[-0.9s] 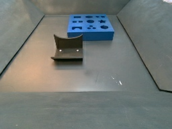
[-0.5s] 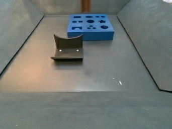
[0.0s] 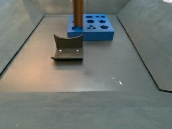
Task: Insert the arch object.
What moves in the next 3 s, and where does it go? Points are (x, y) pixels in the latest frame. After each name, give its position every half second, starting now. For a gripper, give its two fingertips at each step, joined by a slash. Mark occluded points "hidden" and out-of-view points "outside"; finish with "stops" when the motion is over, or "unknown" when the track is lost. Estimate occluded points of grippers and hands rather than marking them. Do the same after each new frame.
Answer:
brown arch peg: (78, 11) (77, 13) (76, 13) (74, 14) (77, 14) (77, 16) (77, 20)
robot gripper: (72, 2)/(84, 2) (70, 3)/(83, 3) (69, 3)/(82, 3) (67, 3)/(80, 4) (71, 3)/(84, 4) (70, 9)/(83, 9) (70, 15)/(83, 15)

